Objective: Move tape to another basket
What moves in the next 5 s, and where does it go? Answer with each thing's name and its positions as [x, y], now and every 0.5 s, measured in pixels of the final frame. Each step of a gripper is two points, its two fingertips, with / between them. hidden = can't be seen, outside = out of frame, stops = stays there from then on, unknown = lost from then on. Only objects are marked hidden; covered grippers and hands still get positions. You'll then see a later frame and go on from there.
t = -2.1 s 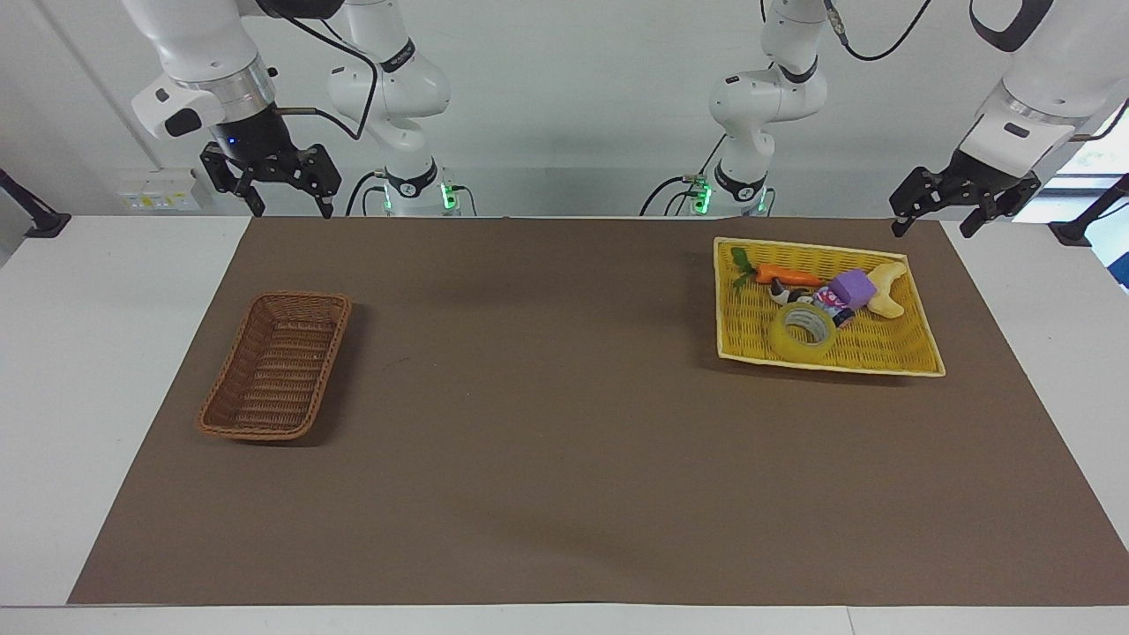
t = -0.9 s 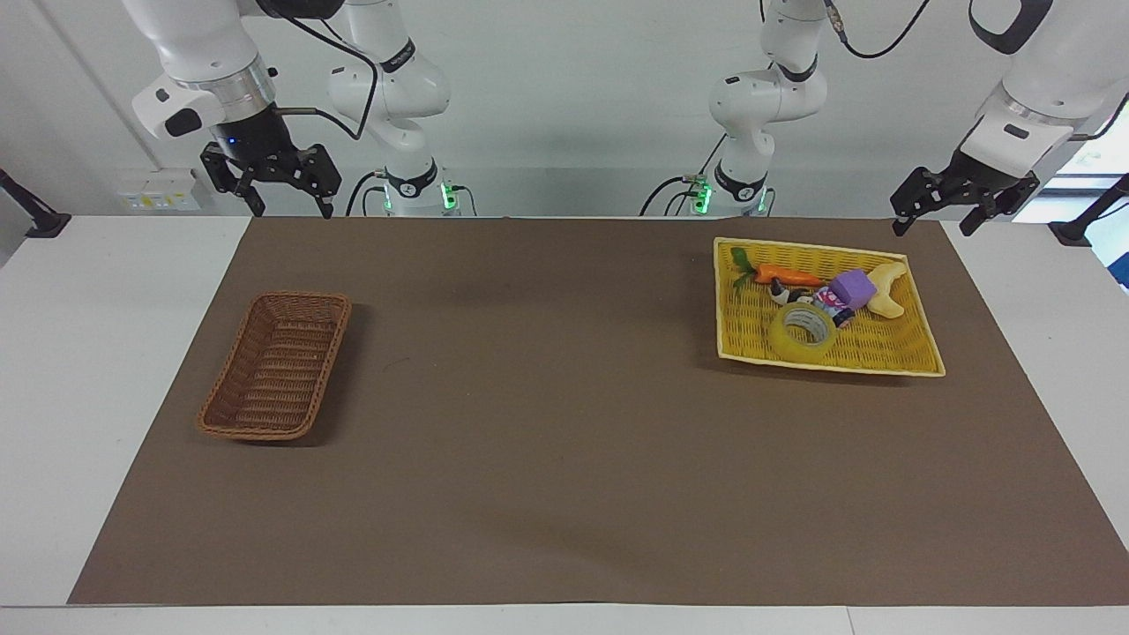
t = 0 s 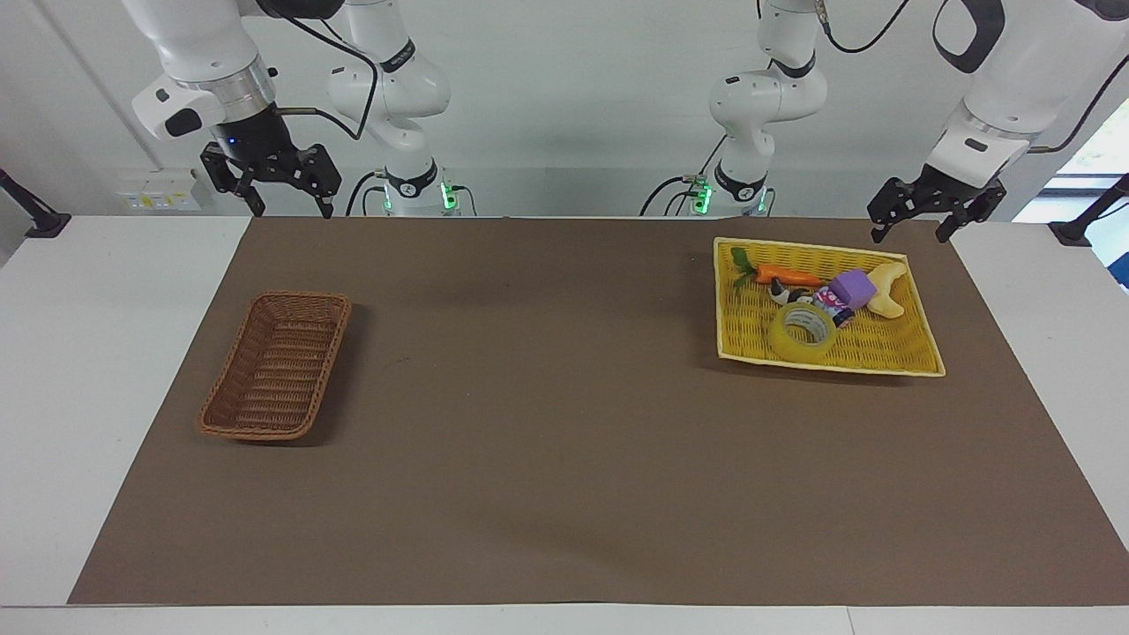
yellow tape roll: [803, 332] [803, 332] [803, 332] [803, 332] [803, 332] [803, 332] [787, 322] [793, 313] [827, 291] [845, 273] [794, 265]
robot's left gripper: [871, 241]/[930, 240] [840, 265]/[894, 264] [816, 285]/[865, 284] [806, 307]/[852, 304] [796, 323]/[838, 321] [796, 328]/[827, 327] [799, 327]/[810, 327] [814, 317]/[824, 317] [853, 290]/[865, 290] [881, 276]/[894, 276] [819, 276]/[833, 277]
robot's right gripper: [262, 212]/[326, 214] [262, 212]/[326, 214] [262, 212]/[326, 214] [262, 212]/[326, 214] [262, 212]/[326, 214] [262, 212]/[326, 214] [262, 212]/[326, 214] [262, 212]/[326, 214] [262, 212]/[326, 214] [260, 217]/[325, 218] [330, 262]/[390, 250]

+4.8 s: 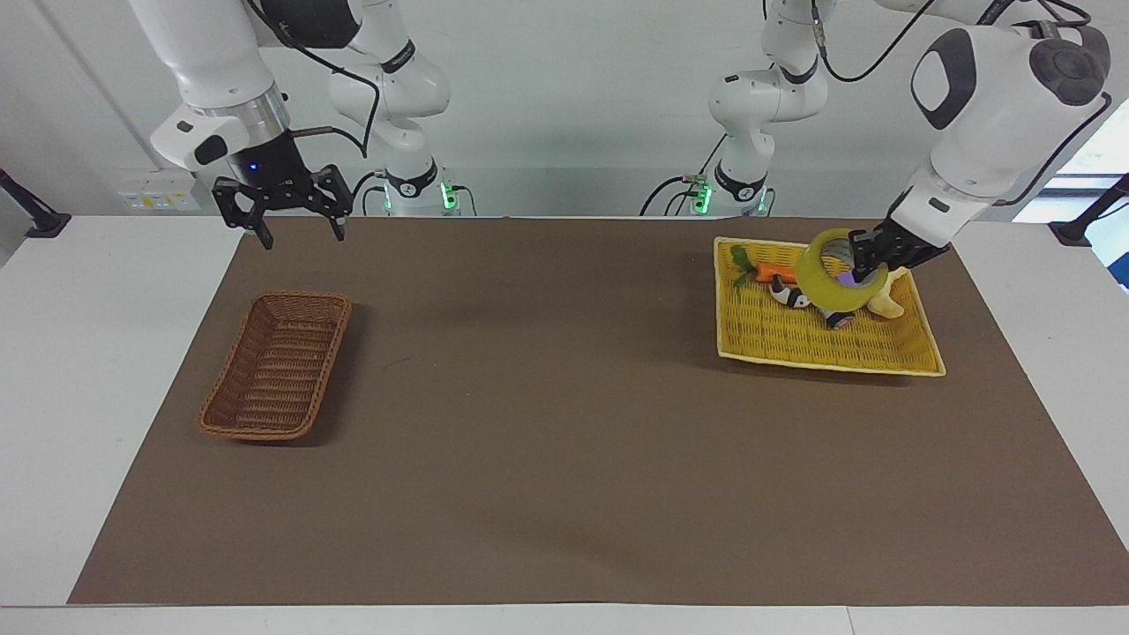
yellow tape roll: [840, 270] [732, 259] [655, 241] [621, 225] [588, 221] [564, 216] [544, 224] [515, 239] [434, 248] [318, 284] [259, 343]
robot's left gripper: [856, 277]/[870, 277] [757, 271]/[771, 272] [674, 254]/[687, 257] [637, 243]/[649, 249] [603, 236]/[615, 242] [582, 237]/[595, 242] [571, 232]/[586, 239] [597, 209]/[649, 230] [691, 228]/[741, 236] [806, 257]/[857, 255] [866, 245]/[923, 241]
robot's right gripper: [276, 246]/[342, 238] [420, 255]/[471, 245] [514, 253]/[555, 239] [541, 256]/[574, 237] [551, 249]/[582, 230] [545, 239]/[576, 220] [547, 231]/[555, 227] [534, 238]/[534, 238] [446, 244]/[446, 244] [313, 270]/[313, 270] [253, 350]/[253, 350]

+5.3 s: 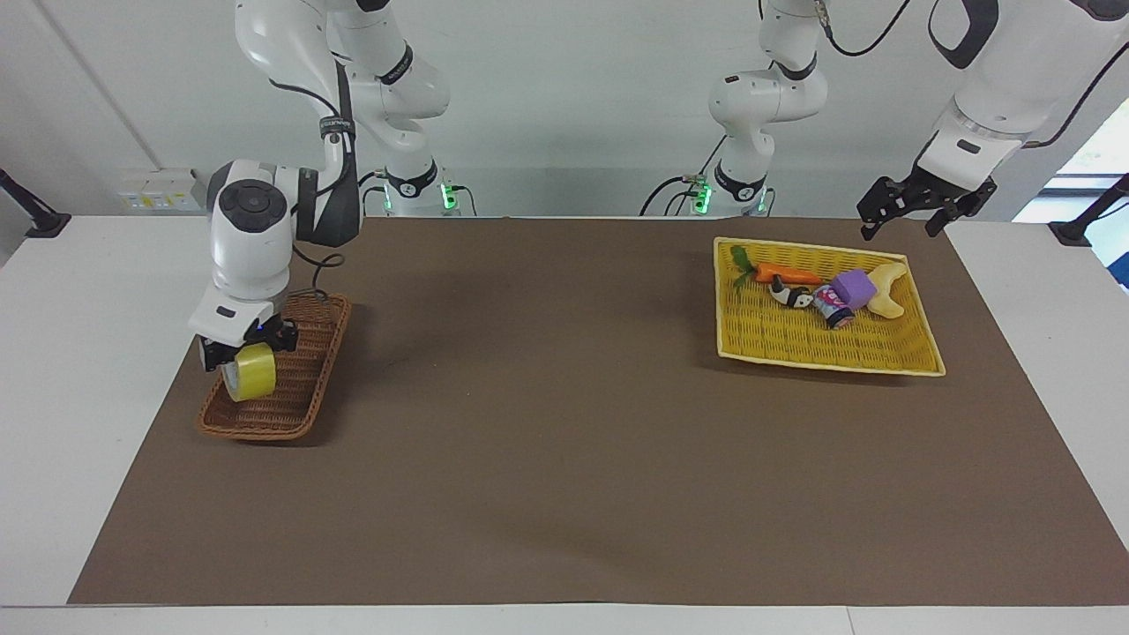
yellow tape roll: [249, 370] [256, 381] [257, 388] [271, 386] [278, 379] [285, 372] [303, 363] stops
robot's right gripper: [249, 366]/[249, 366] [253, 374]/[253, 374] [254, 382]/[254, 382] [267, 380]/[267, 380] [257, 385]/[289, 367] [274, 368]/[325, 347] [302, 356]/[351, 343] [256, 352]/[312, 347] [317, 297]/[374, 303] [280, 209]/[343, 216] [275, 198]/[339, 201]

